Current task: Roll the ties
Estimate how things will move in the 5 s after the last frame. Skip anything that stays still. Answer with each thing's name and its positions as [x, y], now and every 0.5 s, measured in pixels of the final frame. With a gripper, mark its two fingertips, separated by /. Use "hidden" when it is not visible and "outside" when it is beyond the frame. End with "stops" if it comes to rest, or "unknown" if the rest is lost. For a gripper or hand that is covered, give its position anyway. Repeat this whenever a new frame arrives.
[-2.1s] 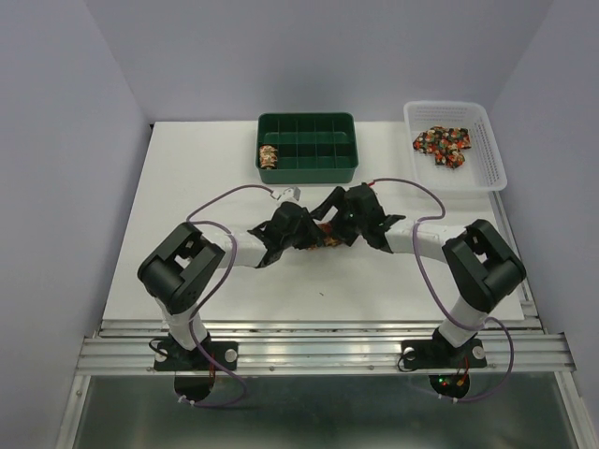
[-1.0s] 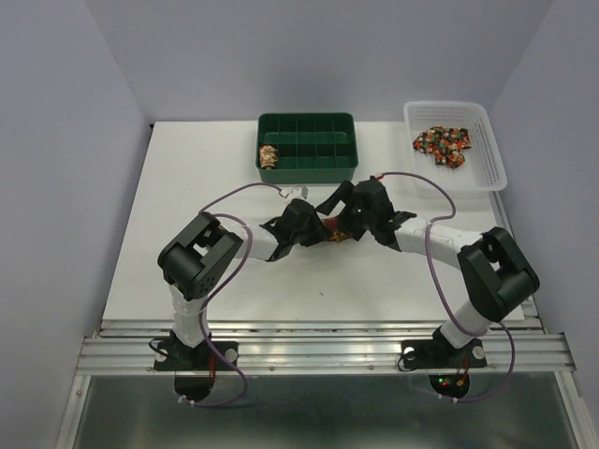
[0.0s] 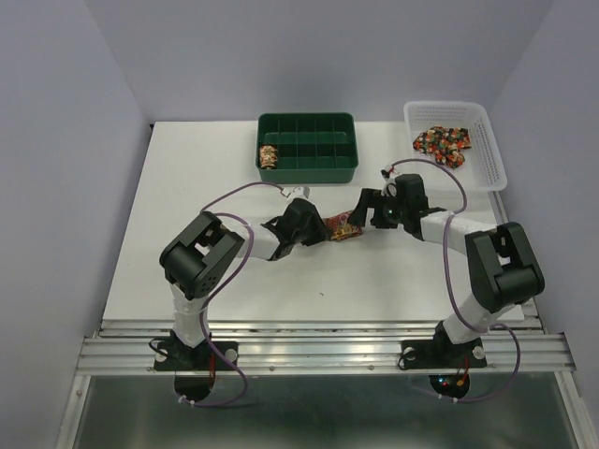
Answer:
colorful patterned tie: [342, 226] [342, 225] [342, 225] [339, 228] [341, 228] [343, 228] [346, 226] [351, 223] [359, 224] [366, 226] [367, 227]
robot's left gripper: [328, 234]/[331, 233] [328, 234]/[331, 233] [328, 233]/[330, 232] [319, 231]/[322, 230] [304, 225]/[307, 224] [310, 224]/[313, 223] [319, 227]/[320, 227] [322, 227]/[322, 227] [324, 230]/[324, 230] [321, 227]/[321, 227] [316, 230]/[316, 230]
robot's right gripper: [346, 220]/[367, 221] [346, 227]/[362, 229] [348, 229]/[353, 230] [353, 230]/[356, 231] [359, 231]/[362, 232] [360, 230]/[363, 231] [362, 224]/[365, 226] [370, 219]/[374, 220] [377, 224]/[382, 225] [385, 220]/[389, 220] [384, 220]/[389, 220]

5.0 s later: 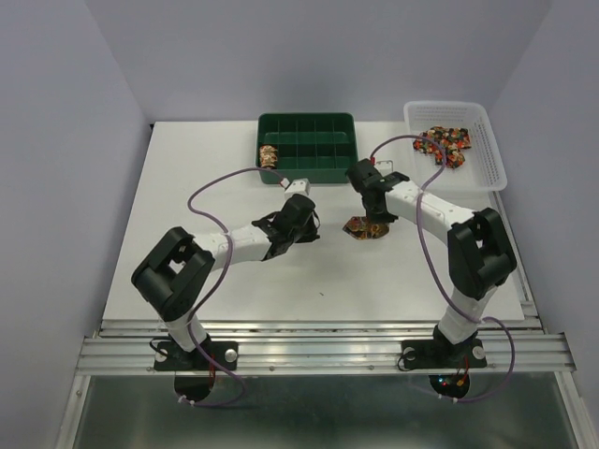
colorful patterned tie: [367, 227] [365, 228] [363, 229] [360, 230] [358, 230] [357, 229] [357, 227] [357, 224] [357, 221] stops
robot's left gripper: [315, 230]/[315, 230] [304, 230]/[304, 230] [301, 230]/[301, 230] [283, 228]/[283, 228] [278, 229]/[279, 229] [284, 230]/[284, 230] [294, 229]/[295, 229] [306, 221]/[314, 219] [319, 222]/[330, 220] [330, 217]/[341, 216] [334, 217]/[345, 216]
robot's right gripper: [384, 220]/[389, 220] [378, 221]/[383, 220] [367, 224]/[371, 223] [358, 229]/[362, 227] [347, 231]/[356, 228] [338, 231]/[354, 227] [337, 222]/[356, 222] [331, 215]/[355, 221] [331, 207]/[356, 220] [332, 202]/[354, 218] [331, 200]/[352, 217]

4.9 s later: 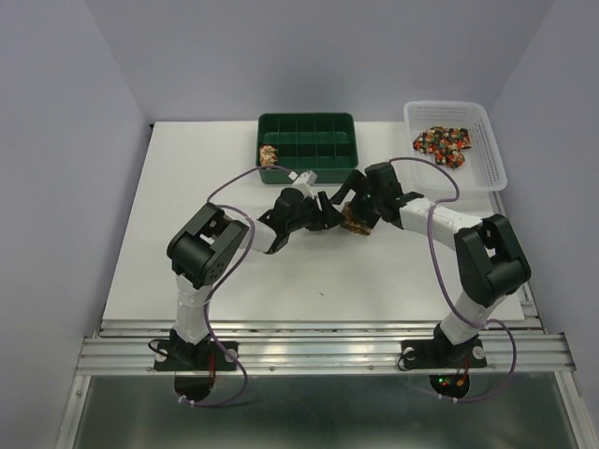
colorful patterned tie: [357, 219] [357, 218] [358, 217] [358, 217] [358, 216] [358, 216] [357, 214] [357, 213] [358, 213] [362, 192] [357, 136]
robot's left gripper: [333, 218]/[344, 217] [337, 217]/[345, 216] [337, 217]/[344, 216] [337, 217]/[344, 216] [337, 217]/[344, 216] [337, 217]/[344, 216] [337, 217]/[344, 216] [337, 216]/[344, 216] [338, 217]/[345, 216] [323, 204]/[331, 204] [268, 190]/[278, 188]
robot's right gripper: [331, 200]/[352, 217] [331, 200]/[352, 216] [333, 197]/[355, 212] [357, 190]/[379, 206] [361, 215]/[382, 228] [351, 210]/[367, 223] [350, 207]/[364, 220] [351, 208]/[361, 218] [355, 215]/[358, 217] [360, 199]/[364, 201] [359, 134]/[364, 133]

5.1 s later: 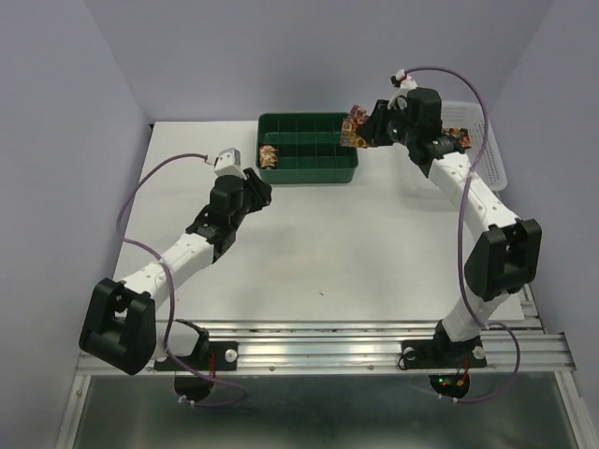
colorful patterned tie: [356, 128] [330, 131] [342, 139] [343, 151] [345, 153] [346, 154] [347, 155] [348, 153] [350, 152] [350, 165] [349, 168]
rolled brown floral tie: [269, 156] [269, 156] [269, 156] [269, 156] [269, 156] [270, 156] [270, 156] [271, 157] [273, 162] [271, 167] [270, 170]
robot's left gripper: [260, 190]/[270, 187] [243, 156]/[252, 152] [244, 150]/[254, 147] [242, 159]/[251, 157] [247, 166]/[256, 164] [247, 161]/[257, 159] [250, 157]/[260, 154] [263, 163]/[263, 163] [261, 170]/[261, 170] [260, 175]/[260, 175] [260, 177]/[260, 177]
robot's right gripper: [356, 130]/[361, 130] [331, 130]/[336, 131] [344, 138]/[350, 139] [345, 147]/[351, 148] [348, 149]/[353, 150] [349, 150]/[354, 151] [349, 152]/[355, 152] [350, 150]/[356, 151] [359, 145]/[364, 146] [352, 162]/[358, 162] [350, 167]/[355, 167]

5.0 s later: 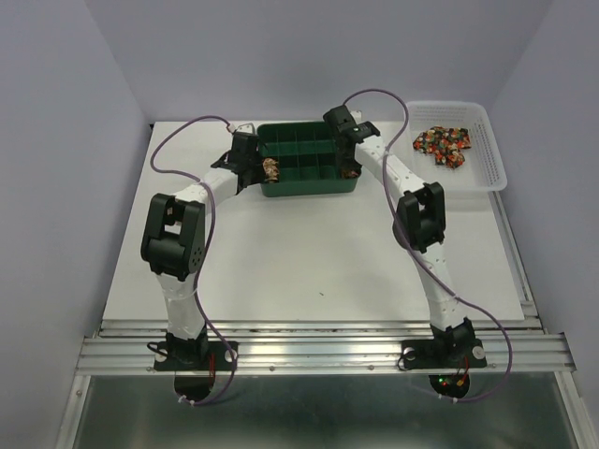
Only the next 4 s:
robot's left gripper: [260, 177]/[260, 177] [260, 176]/[260, 176] [260, 176]/[260, 176] [259, 177]/[259, 177] [259, 177]/[259, 177] [258, 172]/[258, 172] [250, 168]/[257, 166] [222, 137]/[251, 128] [183, 162]/[213, 145]
robot's right gripper: [350, 167]/[355, 167] [347, 172]/[353, 171] [339, 168]/[353, 168] [338, 155]/[351, 155] [343, 160]/[351, 160] [345, 160]/[352, 161] [338, 142]/[355, 145] [366, 133]/[398, 143] [416, 172]/[447, 190]

